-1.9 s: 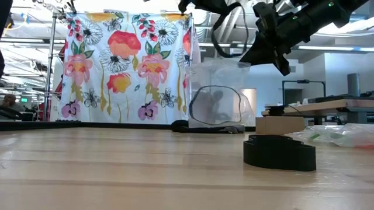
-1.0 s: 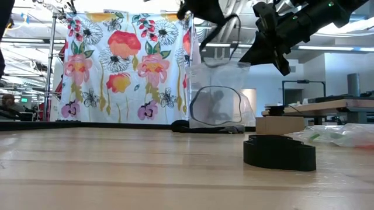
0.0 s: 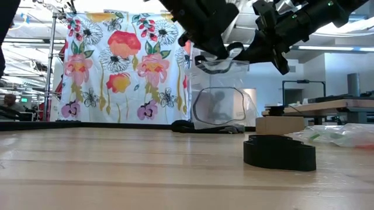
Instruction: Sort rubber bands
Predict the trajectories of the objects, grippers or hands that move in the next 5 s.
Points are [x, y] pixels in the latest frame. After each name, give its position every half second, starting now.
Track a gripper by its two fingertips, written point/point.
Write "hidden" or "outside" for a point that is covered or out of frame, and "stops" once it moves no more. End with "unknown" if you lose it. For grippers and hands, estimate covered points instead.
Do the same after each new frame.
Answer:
clear plastic zip bag: [220, 94] [226, 96] [229, 95] [230, 93] [231, 92] [229, 91] [232, 90] [227, 86] [221, 92] stops
black rubber band: [220, 58] [218, 63] [220, 68] [223, 75] [228, 80] [230, 81] [232, 96] [227, 103] [220, 106] stops
black rubber band: [219, 106] [229, 105] [234, 104] [234, 103] [236, 102] [231, 103] [235, 101] [231, 96] [223, 102] stops
robot's left gripper: [226, 57]/[226, 57] [220, 79]/[220, 79] [226, 79]/[226, 79] [230, 76]/[230, 76] [234, 71]/[234, 71] [237, 69]/[237, 68] [238, 68]/[243, 63] [237, 56]/[241, 50] [227, 55]/[232, 51] [219, 24]/[222, 17] [223, 8]/outside
robot's right gripper: [237, 63]/[237, 63] [237, 62]/[237, 62] [234, 58]/[234, 58] [234, 57]/[234, 57] [233, 54]/[233, 54] [233, 54]/[233, 54] [233, 54]/[233, 54] [233, 55]/[233, 55] stops

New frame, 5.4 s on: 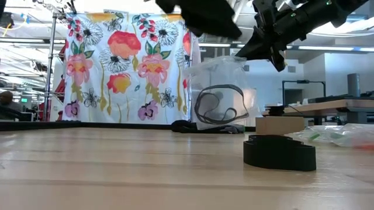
black rubber band: [279, 153] [277, 153] [274, 152] [259, 141] [202, 33] [209, 39] [216, 45] [222, 50] [223, 58] [220, 71] [222, 95]
robot's left gripper: [238, 31]/[229, 12] [246, 112]/[246, 111] [247, 154]/[261, 152] [231, 146]/[232, 146] [204, 24]/[204, 24] [218, 18]/[218, 18] [220, 20]/[220, 20] [228, 32]/[228, 32] [223, 48]/[223, 48] [221, 52]/[223, 51] [204, 45]/[208, 45]

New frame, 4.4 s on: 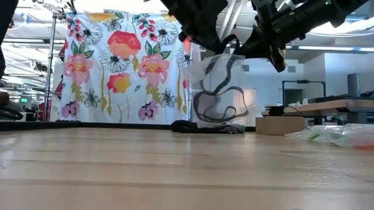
clear plastic zip bag: [219, 91] [221, 92] [220, 91] [215, 78] [214, 67] [213, 63] [208, 65] [218, 73] [228, 76] [233, 72] [233, 73]
black rubber band: [216, 107] [221, 108] [221, 107] [213, 96] [212, 85] [212, 82] [205, 85] [211, 96] [220, 100] [225, 97] [223, 96]
black rubber band: [219, 66] [221, 91] [218, 101] [209, 91] [207, 80] [208, 77] [200, 79] [205, 88] [217, 91] [224, 88] [222, 87]
black rubber band: [220, 104] [224, 107] [222, 108] [213, 97] [213, 87] [213, 84] [203, 85] [209, 95] [219, 99] [224, 96] [222, 95]
robot's left gripper: [222, 52]/[222, 52] [211, 52]/[216, 52] [169, 55]/[171, 54] [180, 63]/[185, 62] [180, 62]/[186, 61] [188, 55]/[190, 54] [190, 52]/[190, 52] [189, 53]/[189, 53] [211, 54]/[211, 54] [212, 53]/[212, 53] [214, 50]/[214, 50]
robot's right gripper: [234, 56]/[234, 56] [234, 57]/[234, 57] [234, 50]/[234, 50] [230, 50]/[230, 50] [227, 34]/[227, 34] [226, 26]/[226, 26] [226, 18]/[226, 23] [225, 7]/[224, 20] [211, 15]/[211, 25] [212, 21]/[211, 31] [212, 22]/[211, 31]

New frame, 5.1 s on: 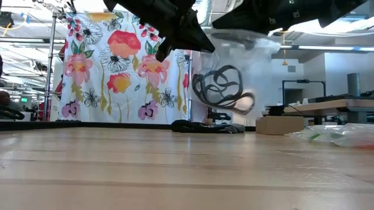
clear plastic zip bag: [233, 73] [223, 83] [222, 84] [222, 85] [221, 86] [219, 86] [226, 86] [240, 80] [251, 71] [251, 66] [247, 64]
black rubber band: [223, 96] [212, 104] [212, 106] [213, 108] [213, 110] [210, 110] [219, 110] [234, 103] [244, 95] [243, 90] [236, 90]
black rubber band: [222, 86] [212, 96] [216, 97] [220, 98] [223, 100] [220, 102] [228, 100] [242, 94] [251, 87] [252, 82] [244, 80]
black rubber band: [222, 94] [210, 102] [211, 104] [212, 105] [212, 107] [209, 107] [217, 108] [232, 101] [242, 93] [241, 86] [233, 86]
robot's left gripper: [213, 50]/[213, 50] [206, 61]/[206, 61] [204, 63]/[204, 63] [204, 64]/[204, 64] [205, 63]/[205, 63] [204, 64]/[204, 64] [199, 69]/[202, 66] [214, 52]/[218, 47] [227, 27]/[229, 19] [227, 27]/[230, 20] [226, 29]/[230, 22]
robot's right gripper: [213, 25]/[212, 33] [212, 26]/[213, 34] [199, 45]/[202, 48] [209, 50]/[212, 51] [208, 54]/[210, 54] [210, 56]/[210, 56] [215, 55]/[215, 55] [228, 50]/[228, 50] [251, 34]/[251, 34] [249, 29]/[249, 29] [244, 27]/[244, 27]

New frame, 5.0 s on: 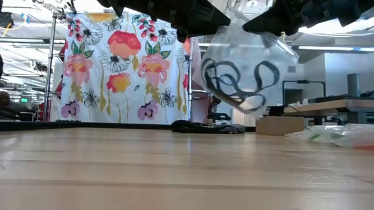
clear plastic zip bag: [247, 64] [245, 64] [244, 64] [244, 64] [244, 64] [243, 66] [239, 65] [240, 61] [239, 61] [240, 63] [241, 64]
black rubber band: [236, 90] [232, 92] [233, 92] [234, 92] [234, 92] [230, 91] [225, 89] [226, 86] [226, 86] [230, 86] [233, 87]
black rubber band: [233, 86] [230, 88] [231, 87] [231, 87] [232, 88] [228, 89] [223, 86] [225, 83] [224, 83] [228, 83] [231, 84]
robot's left gripper: [226, 29]/[230, 22] [225, 33]/[228, 26] [225, 33]/[228, 26] [225, 33]/[228, 25] [225, 33]/[228, 25] [224, 33]/[224, 33] [224, 33]/[224, 33] [225, 26]/[225, 26] stops
robot's right gripper: [244, 27]/[244, 27] [240, 29]/[240, 29] [240, 29]/[240, 29] [240, 29]/[240, 29] [240, 29]/[240, 29] [240, 23]/[238, 26] [241, 12]/[235, 23] [230, 15]/[227, 24] [231, 14]/[228, 21] [229, 19]/[229, 21] [229, 20]/[229, 21]

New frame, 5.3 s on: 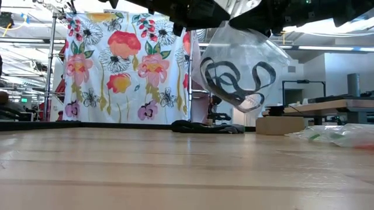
black rubber band: [234, 89] [237, 96] [236, 93] [237, 92] [236, 92] [234, 92] [234, 92] [234, 93] [232, 94] [233, 97] [233, 97]
black rubber band: [231, 85] [236, 93] [234, 90] [235, 88] [234, 88] [232, 89] [232, 88] [232, 88] [230, 90] [230, 93] [231, 93]
robot's left gripper: [225, 24]/[229, 18] [223, 22]/[229, 15] [222, 23]/[229, 17] [225, 21]/[231, 15] [228, 19]/[231, 14] [230, 15]/[230, 15] [230, 15]/[230, 15] [230, 16]/[230, 16] [229, 11]/[229, 11] [227, 10]/[227, 9] [229, 19]/[234, 15]

